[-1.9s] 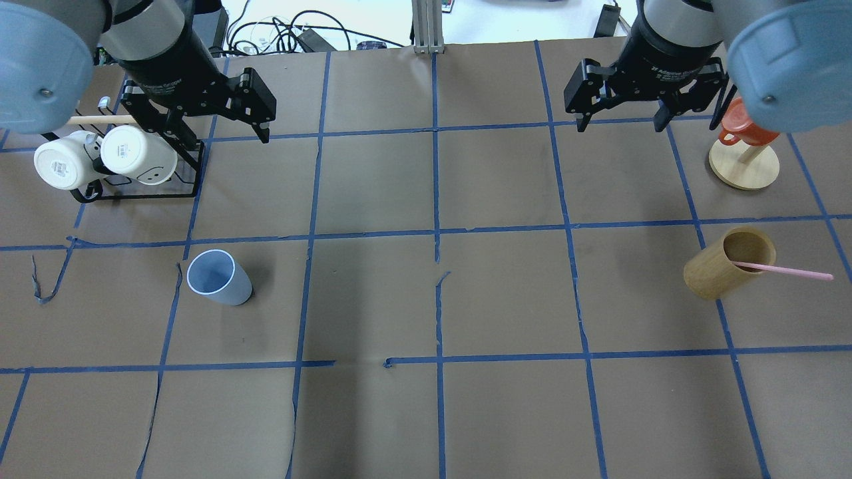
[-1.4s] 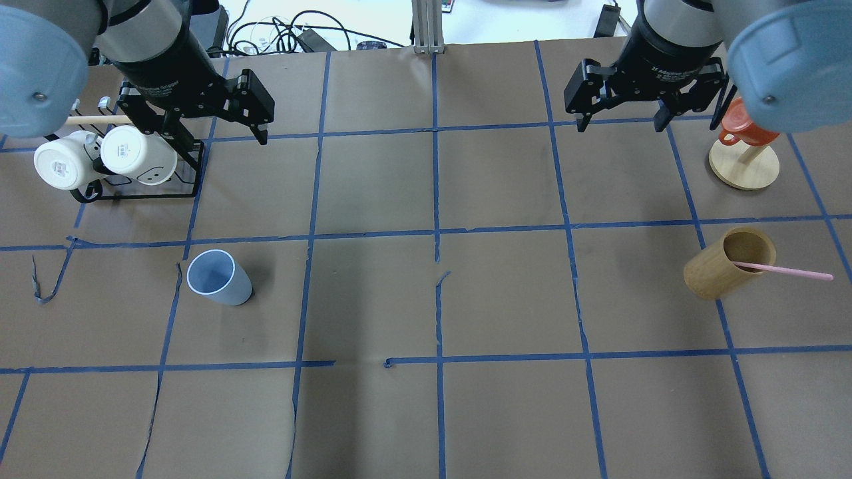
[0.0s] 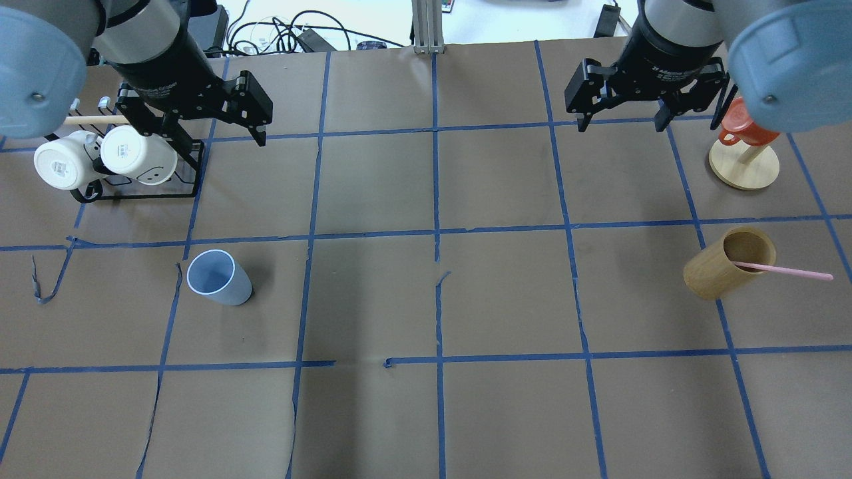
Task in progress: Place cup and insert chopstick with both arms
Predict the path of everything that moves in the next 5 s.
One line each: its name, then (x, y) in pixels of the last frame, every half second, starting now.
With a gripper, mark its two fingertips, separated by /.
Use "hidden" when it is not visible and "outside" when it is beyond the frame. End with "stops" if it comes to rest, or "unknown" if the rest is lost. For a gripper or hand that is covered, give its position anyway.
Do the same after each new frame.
robot's left gripper: (193, 148)/(260, 141) (185, 147)/(253, 139) (179, 149)/(247, 140) (163, 157)/(232, 146) (160, 175)/(228, 165) (194, 254)/(252, 248) (191, 280)/(248, 278) (202, 261)/(255, 262) (215, 270)/(262, 273) (224, 273)/(245, 274) (231, 267)/(233, 267)
robot's right gripper: (584, 124)/(655, 125) (588, 125)/(659, 124) (619, 125)/(692, 122) (640, 134)/(712, 128) (648, 137)/(720, 131) (657, 147)/(728, 141) (671, 164)/(742, 162) (686, 181)/(756, 180) (732, 210)/(801, 209) (747, 240)/(814, 230) (767, 257)/(831, 243)

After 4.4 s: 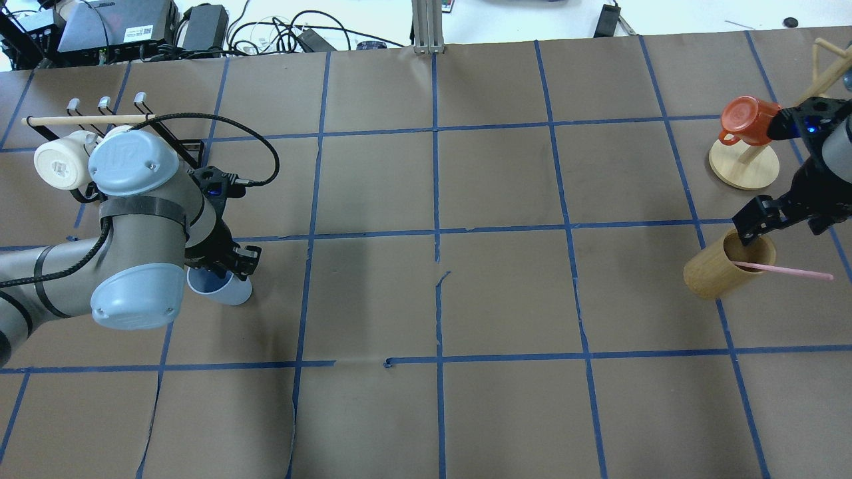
light blue cup: (218, 277) (214, 272) (226, 251) (307, 227) (371, 209) (409, 196) (425, 206) (432, 209) stops
pink chopstick: (781, 270) (781, 270) (781, 270) (781, 270) (785, 266) (789, 259) (794, 228) (779, 195) (729, 177) (643, 151) (545, 129)
bamboo holder cup: (728, 262) (728, 262) (728, 262) (728, 262) (732, 260) (736, 256) (737, 255) (734, 247) stops
robot's left gripper: (223, 273)/(247, 275) (232, 270)/(234, 270) (245, 236)/(247, 235) (321, 209)/(324, 209) (395, 191)/(396, 190) (436, 179)/(438, 178) (439, 193)/(441, 192) (432, 195)/(457, 184) (358, 154)/(408, 138) (242, 126)/(301, 110) (198, 126)/(261, 110)
robot's right gripper: (746, 236)/(812, 228) (765, 254)/(829, 239) (770, 273)/(829, 261) (772, 279)/(822, 269) (799, 281)/(813, 278) (816, 270)/(822, 268) (840, 241)/(847, 240) (804, 204)/(812, 203) (774, 194)/(782, 193) (662, 158)/(669, 157) (533, 135)/(539, 135)

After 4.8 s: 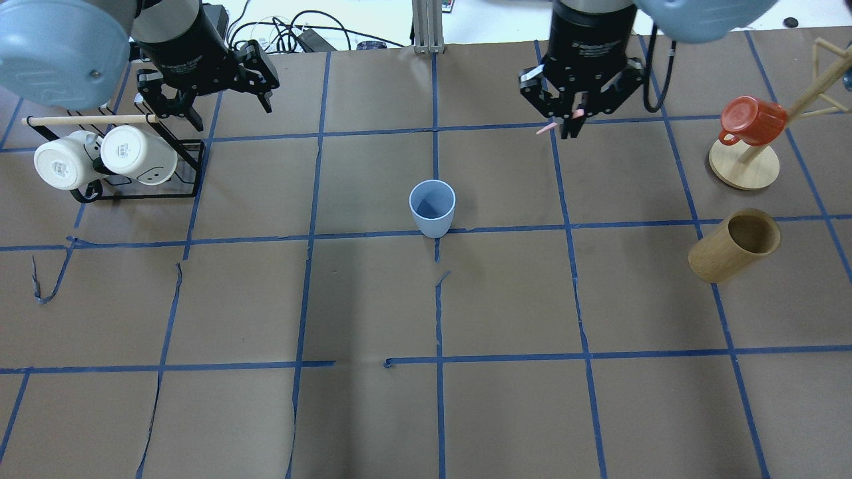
pink chopstick: (559, 122) (515, 143) (470, 163) (435, 182) (426, 195) (421, 207) (425, 213) stops
robot's left gripper: (205, 125)/(266, 108) (187, 129)/(251, 114) (167, 155)/(237, 143) (163, 161)/(234, 149) stops
robot's right gripper: (572, 134)/(579, 133) (474, 157)/(480, 157) (440, 184)/(446, 184) (434, 198)/(440, 198) (422, 210)/(428, 211) (418, 211)/(426, 211) (414, 205)/(431, 204) (452, 158)/(489, 155) (518, 77)/(587, 74) (555, 62)/(626, 61) (581, 84)/(653, 85)

